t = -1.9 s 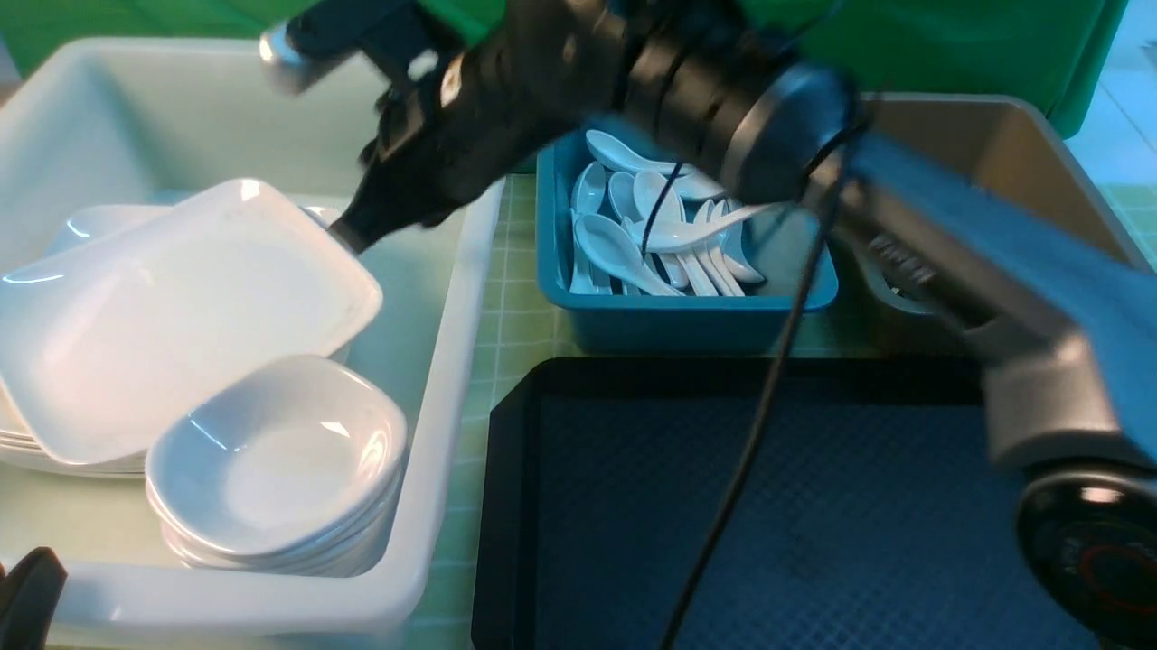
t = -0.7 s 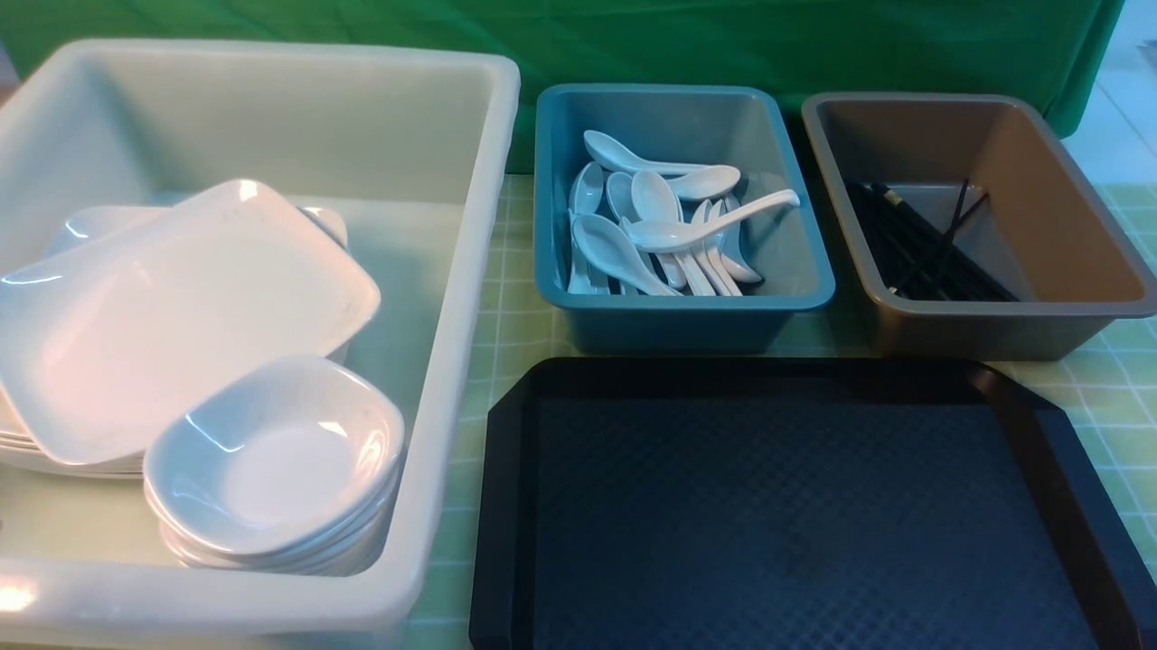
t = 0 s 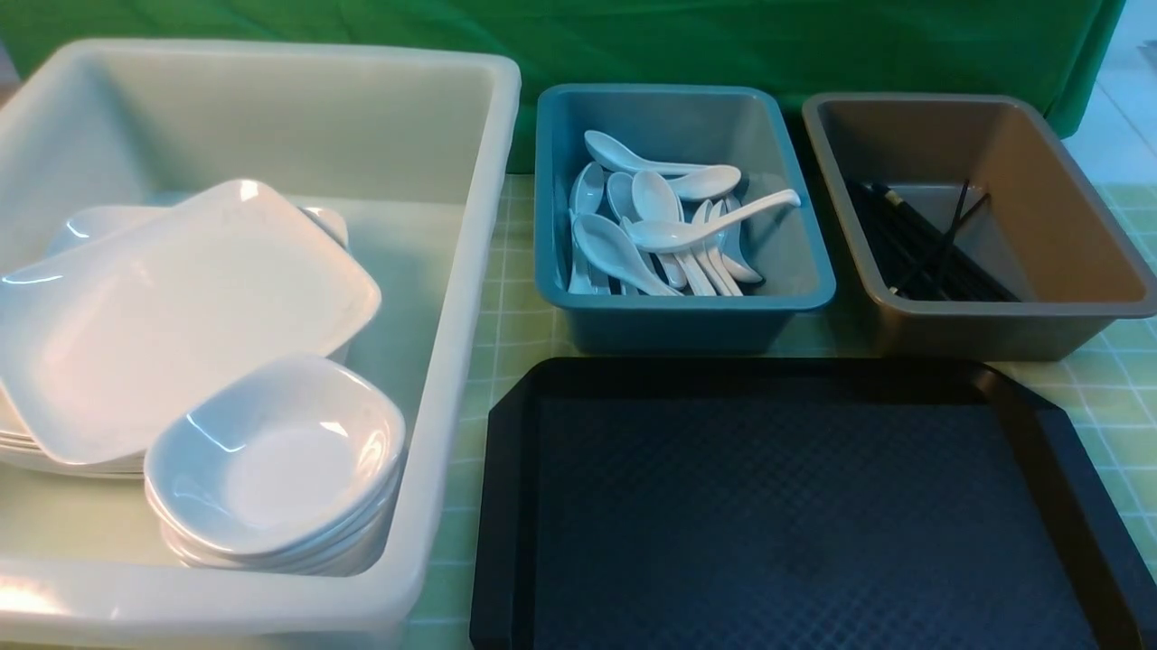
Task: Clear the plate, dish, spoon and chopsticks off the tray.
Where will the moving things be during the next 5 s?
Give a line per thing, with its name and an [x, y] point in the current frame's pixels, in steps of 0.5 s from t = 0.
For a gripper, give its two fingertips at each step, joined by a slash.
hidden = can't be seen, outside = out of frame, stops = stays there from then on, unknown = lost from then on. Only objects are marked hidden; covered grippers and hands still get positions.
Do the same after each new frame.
robot's left gripper: outside [195, 214]/[195, 214] [333, 217]/[333, 217] [21, 276]/[37, 270] outside/[46, 372] outside/[38, 358] [23, 395]/[68, 374] [43, 380]/[54, 374] [12, 348]/[19, 345] outside outside

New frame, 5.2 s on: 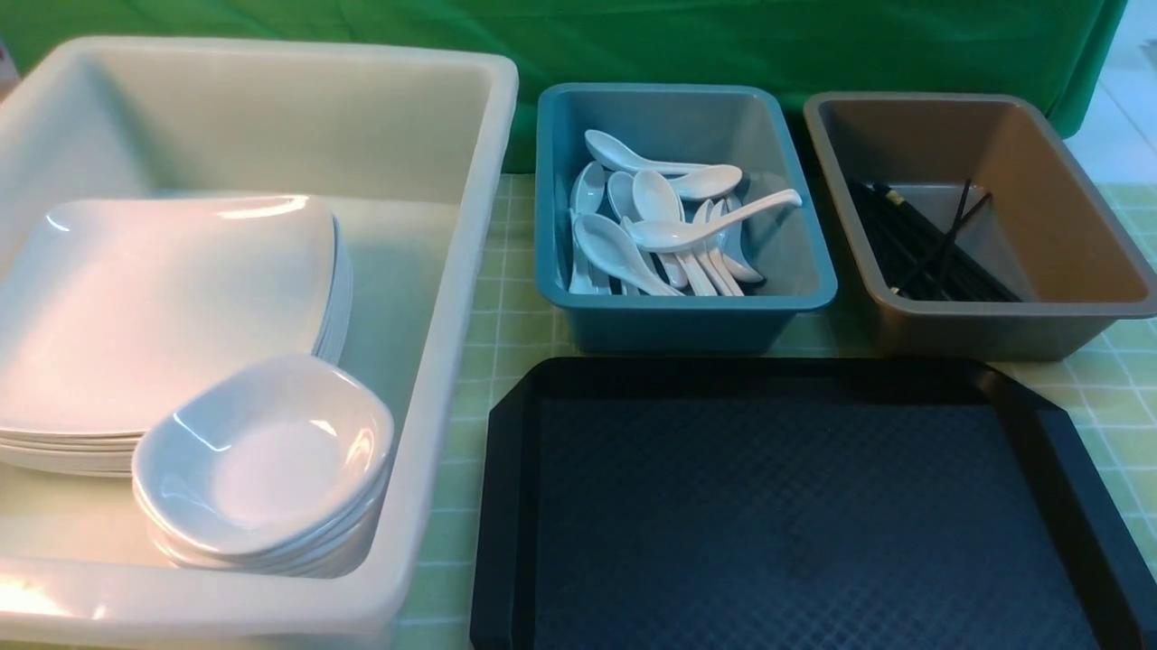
robot's left gripper: outside [70, 151]/[72, 150] [135, 322]/[137, 321] [138, 373]/[140, 373] [136, 376]/[138, 375] [129, 384]/[131, 384] [128, 385]/[130, 384] [116, 395]/[119, 395] [95, 412]/[98, 412] [104, 439]/[106, 439] [80, 467]/[83, 468]
robot's right gripper: outside outside outside outside [1065, 439]/[1066, 438] [1026, 441]/[1030, 437] [1025, 443]/[1031, 435] [1094, 455]/[1105, 444] outside outside outside

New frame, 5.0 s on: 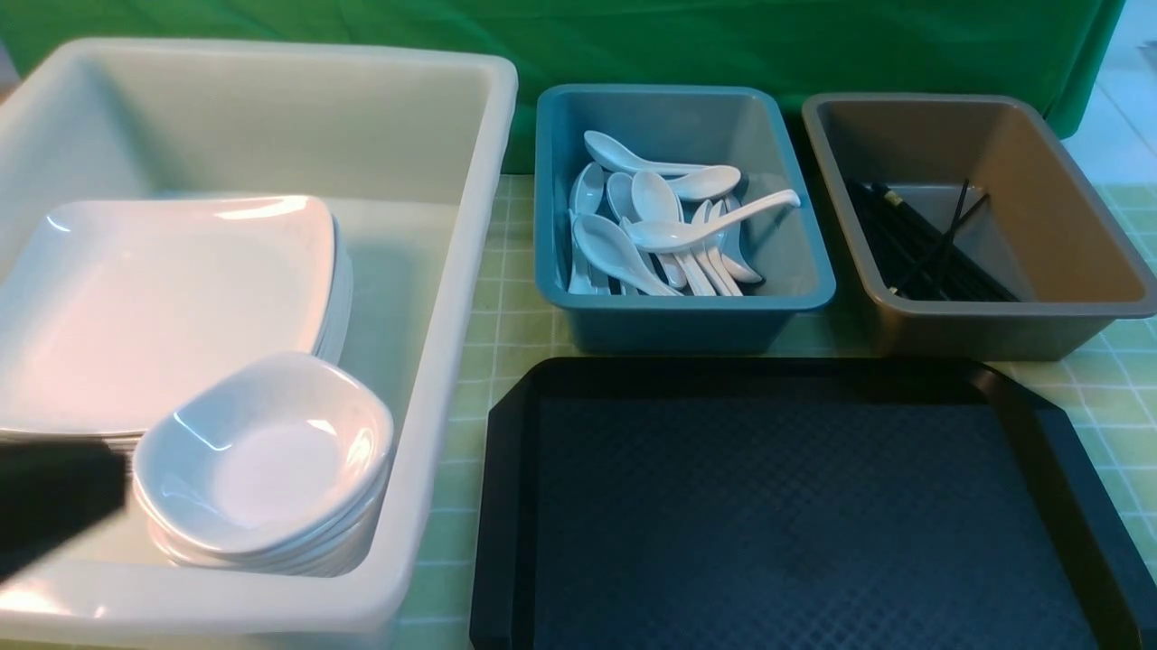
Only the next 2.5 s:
robot's left gripper: [80, 467]/[83, 468] outside outside outside [5, 554]/[8, 554] [5, 554]/[8, 554]

